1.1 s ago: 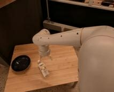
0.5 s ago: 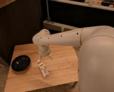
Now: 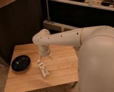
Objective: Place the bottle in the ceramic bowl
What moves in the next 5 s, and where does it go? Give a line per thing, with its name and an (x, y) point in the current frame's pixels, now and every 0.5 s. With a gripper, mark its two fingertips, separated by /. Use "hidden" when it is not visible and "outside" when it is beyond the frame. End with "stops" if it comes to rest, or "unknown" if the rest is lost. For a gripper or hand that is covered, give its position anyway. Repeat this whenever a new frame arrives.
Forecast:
small white labeled bottle: (43, 69) (43, 69) (43, 69) (43, 69) (43, 69) (43, 69) (43, 69) (43, 69) (40, 66) (32, 61) (21, 58)
robot's right gripper: (40, 60)/(51, 59) (40, 60)/(51, 59) (40, 61)/(51, 60) (39, 65)/(49, 62) (38, 69)/(47, 65) (37, 71)/(47, 67) (38, 73)/(47, 69) (41, 71)/(44, 70) (41, 67)/(42, 67) (32, 61)/(33, 60) (20, 61)/(25, 59)

